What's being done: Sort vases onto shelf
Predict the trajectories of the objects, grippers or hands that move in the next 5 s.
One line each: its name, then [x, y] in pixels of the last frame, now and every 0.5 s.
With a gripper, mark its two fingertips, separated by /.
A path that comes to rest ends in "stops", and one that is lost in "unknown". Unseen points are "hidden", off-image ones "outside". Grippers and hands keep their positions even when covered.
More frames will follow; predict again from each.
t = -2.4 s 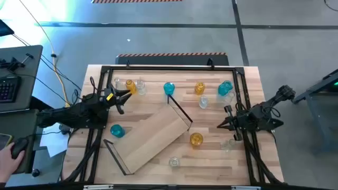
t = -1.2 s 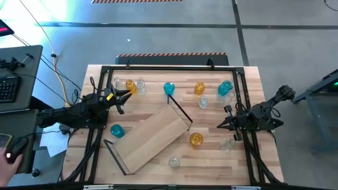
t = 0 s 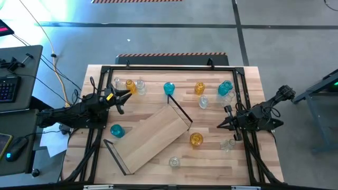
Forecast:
robot's left gripper: [131, 91]/[132, 94] [131, 91]/[132, 94] [131, 91]/[132, 94] [131, 91]/[132, 94] [130, 90]/[131, 93] [115, 75]/[117, 78] [119, 65]/[122, 69] [135, 71]/[137, 74] [137, 67]/[139, 71] [134, 63]/[136, 65] [137, 73]/[139, 75]
robot's right gripper: [217, 127]/[217, 127] [217, 127]/[217, 127] [217, 127]/[217, 127] [217, 127]/[217, 127] [217, 127]/[217, 127] [217, 127]/[217, 127] [217, 127]/[217, 127] [217, 127]/[217, 127] [217, 126]/[217, 126] [231, 115]/[231, 115] [234, 112]/[234, 112]

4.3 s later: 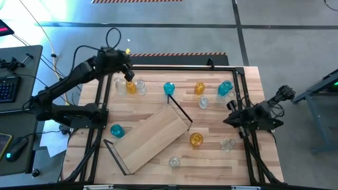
robot's left gripper: [132, 61]/[134, 64] [137, 70]/[139, 72] [137, 73]/[139, 76] [139, 74]/[141, 77] [140, 76]/[142, 80] [138, 75]/[141, 83] [134, 76]/[137, 84] [138, 75]/[141, 82] [139, 77]/[142, 84] stops
robot's right gripper: [224, 121]/[224, 121] [234, 111]/[234, 111] [234, 112]/[234, 112] [233, 113]/[233, 113] [223, 109]/[223, 109] [217, 106]/[217, 106] [216, 103]/[216, 103] stops

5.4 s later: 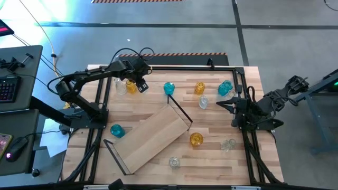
short clear glass vase: [140, 87] [140, 87] [141, 86] [146, 86] [151, 98] [156, 111] [150, 125] [143, 126] hidden hidden hidden
robot's left gripper: [141, 79]/[143, 82] [140, 79]/[142, 82] [141, 78]/[143, 81] [146, 79]/[148, 82] [150, 91]/[152, 95] [153, 103]/[155, 107] [147, 118]/[148, 122] [141, 119]/[143, 122] stops

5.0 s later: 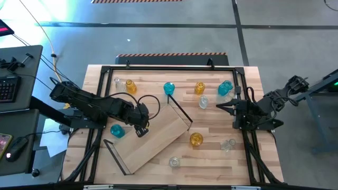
robot's left gripper: [141, 120]/[144, 124] [141, 120]/[144, 124] [141, 119]/[144, 124] [143, 116]/[146, 122] [152, 111]/[154, 117] [123, 74]/[127, 78] [112, 66]/[118, 69] [114, 72]/[119, 75] [115, 79]/[120, 82] stops

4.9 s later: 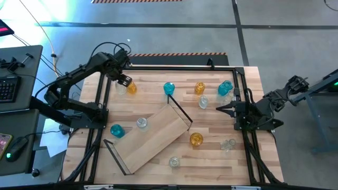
tall clear glass vase: [120, 87] [120, 88] [121, 90] [121, 92] [135, 89] [149, 87] [160, 107] [163, 126] [160, 134] hidden hidden
robot's left gripper: [117, 79]/[122, 81] [116, 83]/[121, 85] [118, 84]/[118, 85] [113, 87]/[114, 87] [115, 80]/[115, 80] [134, 78]/[135, 79] [155, 101]/[155, 102] [151, 117]/[151, 117] [155, 128]/[155, 129] [156, 132]/[156, 133] [152, 131]/[152, 131]

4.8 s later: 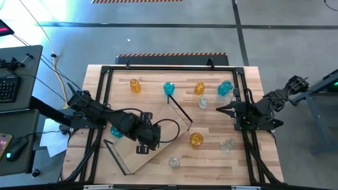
robot's left gripper: [152, 133]/[152, 133] [151, 132]/[151, 132] [148, 133]/[148, 133] [149, 135]/[149, 136] [149, 134]/[148, 135] [148, 135]/[148, 135] [148, 134]/[148, 137] [147, 132]/[147, 137] [146, 131]/[146, 135] stops

